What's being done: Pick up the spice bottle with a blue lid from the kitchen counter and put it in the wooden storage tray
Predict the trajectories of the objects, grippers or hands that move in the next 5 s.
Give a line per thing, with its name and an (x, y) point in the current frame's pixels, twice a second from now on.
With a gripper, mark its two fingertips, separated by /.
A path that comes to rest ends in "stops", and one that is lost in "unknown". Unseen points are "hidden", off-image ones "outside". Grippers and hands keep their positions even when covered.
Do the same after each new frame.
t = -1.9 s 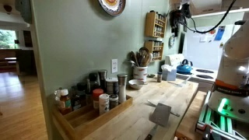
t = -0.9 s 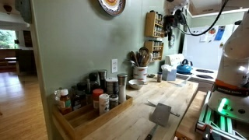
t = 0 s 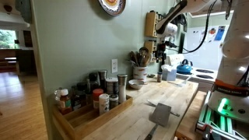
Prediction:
spice bottle with blue lid: (160, 77) (160, 77) (160, 77) (160, 77) (160, 77) (160, 77) (159, 77) (160, 78) (161, 74) (161, 66) (161, 57)
gripper: (163, 64)/(158, 63) (163, 66)/(158, 65) (165, 68)/(159, 68) (165, 70)/(159, 71) (164, 71)/(158, 72) (162, 72)/(156, 73) (161, 75)/(157, 76) (161, 76)/(158, 77) (163, 75)/(161, 76) (161, 65)/(160, 67) (161, 53)/(161, 56)

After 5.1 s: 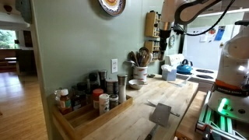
spice bottle with blue lid: (161, 55) (153, 45) (145, 43) (143, 41) (133, 35) (118, 35) (104, 49) (92, 69) (87, 79) (88, 80) (87, 86)
gripper: (161, 51)/(162, 54) (152, 41)/(155, 44) (144, 39)/(148, 41) (144, 39)/(148, 41) (131, 30)/(137, 32) (116, 30)/(123, 32) (98, 40)/(105, 43) (84, 63)/(91, 66) (83, 71)/(89, 73) (86, 74)/(92, 77) (84, 80)/(91, 83)

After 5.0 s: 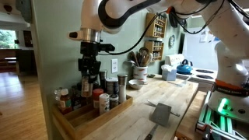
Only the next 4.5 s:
spice bottle with blue lid: (87, 86) (87, 91) (88, 95) (88, 99) (89, 101) (88, 103) stops
gripper: (84, 80)/(91, 83) (85, 85)/(90, 88) (86, 88)/(90, 91) (86, 93)/(90, 96) (87, 96)/(92, 99) (87, 94)/(93, 98) (83, 90)/(92, 96) (81, 86)/(89, 93) (91, 82)/(97, 88) (113, 75)/(118, 76)

